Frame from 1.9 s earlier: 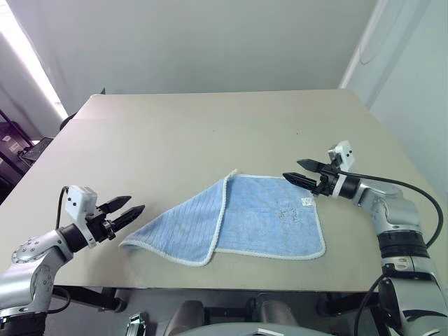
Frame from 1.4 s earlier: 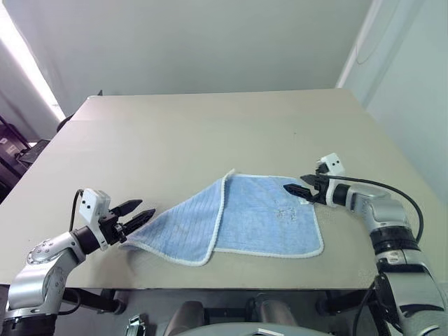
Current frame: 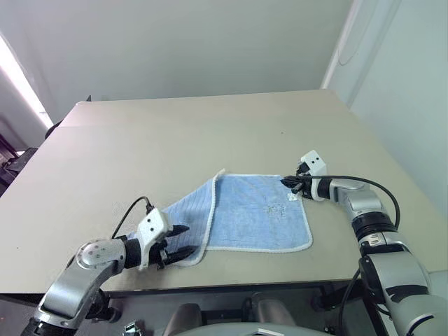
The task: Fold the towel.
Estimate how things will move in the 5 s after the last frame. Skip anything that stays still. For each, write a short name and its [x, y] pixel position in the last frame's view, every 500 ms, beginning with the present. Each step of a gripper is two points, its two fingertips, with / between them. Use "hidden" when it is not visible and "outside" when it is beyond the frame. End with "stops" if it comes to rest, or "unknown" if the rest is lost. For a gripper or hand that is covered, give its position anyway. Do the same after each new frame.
light blue towel: [226, 217] [226, 217] [226, 217] [225, 216] [221, 201] [216, 160] [218, 179] [219, 197] [219, 205] [219, 200] [218, 197]
left gripper: [189, 228]/[197, 248] [198, 242]/[203, 265] [203, 250]/[206, 270] [190, 242]/[191, 246] [147, 173]/[149, 175] [127, 120]/[129, 122] [121, 167]/[122, 169] [114, 215]/[115, 217] [115, 216]/[120, 221] [121, 192]/[132, 200] [122, 173]/[144, 185]
right gripper: [283, 178]/[281, 181] [283, 178]/[281, 181] [284, 178]/[282, 181] [286, 178]/[283, 180] [291, 164]/[289, 166] [301, 130]/[299, 132] [309, 163]/[307, 166] [317, 197]/[315, 200] [314, 206]/[310, 211] [305, 187]/[298, 193] [300, 169]/[288, 178]

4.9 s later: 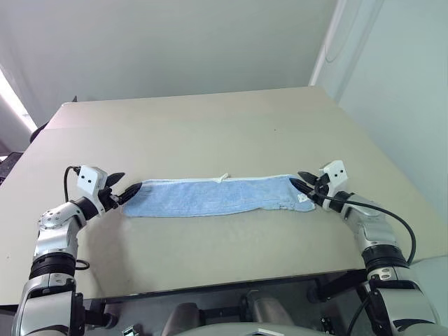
light blue towel: [218, 197] [218, 197] [216, 197] [214, 197] [214, 196] [230, 199] [229, 201] [221, 201] stops
left gripper: [125, 173]/[142, 183] [134, 163]/[155, 179] [155, 171]/[171, 191] [171, 185]/[183, 207] [169, 184]/[182, 207] [165, 185]/[178, 207] [162, 184]/[176, 206] [161, 185]/[175, 205] [155, 188]/[170, 205] [153, 192]/[168, 207] [154, 197]/[168, 209]
right gripper: [298, 172]/[289, 178] [313, 177]/[312, 185] [308, 189]/[313, 198] [292, 190]/[300, 204] [290, 188]/[293, 190] [308, 182]/[311, 184] [279, 190]/[281, 191] [237, 197]/[237, 200] [240, 176]/[234, 191] [242, 168]/[233, 186] [245, 167]/[234, 184]

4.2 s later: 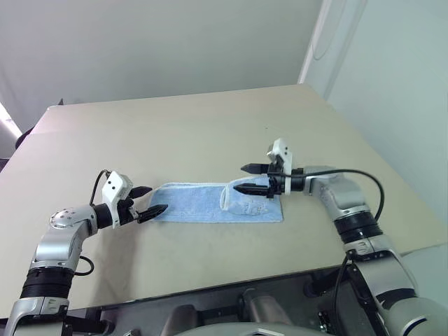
light blue towel: [221, 202] [221, 202] [221, 202] [219, 202] [204, 202] [193, 203] [213, 200] [218, 201] [219, 201] [221, 201] [225, 202]
left gripper: [153, 189]/[168, 206] [153, 194]/[168, 208] [154, 199]/[168, 209] [158, 207]/[164, 209] [147, 207]/[148, 208] [151, 200]/[152, 202] [205, 185]/[206, 186] [230, 192]/[231, 194] [228, 187]/[232, 196] [221, 178]/[230, 197] [236, 199]/[243, 220]
right gripper: [241, 168]/[233, 187] [243, 167]/[234, 185] [245, 167]/[234, 183] [252, 166]/[239, 182] [261, 168]/[248, 183] [270, 174]/[257, 189] [277, 182]/[261, 194] [283, 183]/[266, 194] [278, 186]/[263, 195] [271, 188]/[257, 196] [260, 194]/[254, 195]

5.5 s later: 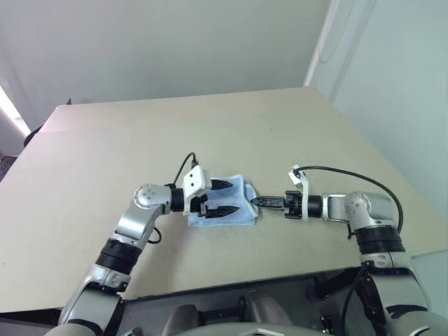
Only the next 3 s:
light blue towel: [222, 202] [222, 202] [218, 202] [220, 192] [232, 163] [241, 165] [242, 167]
left gripper: [234, 185]/[239, 208] [225, 189]/[232, 211] [221, 188]/[228, 211] [208, 177]/[218, 196] [185, 150]/[199, 162] [178, 146]/[193, 157] [176, 148]/[191, 160]
right gripper: [253, 203]/[250, 201] [247, 209]/[239, 201] [239, 209]/[231, 204] [234, 198]/[232, 197] [243, 164]/[240, 162] [253, 176]/[250, 172] [261, 178]/[253, 169]

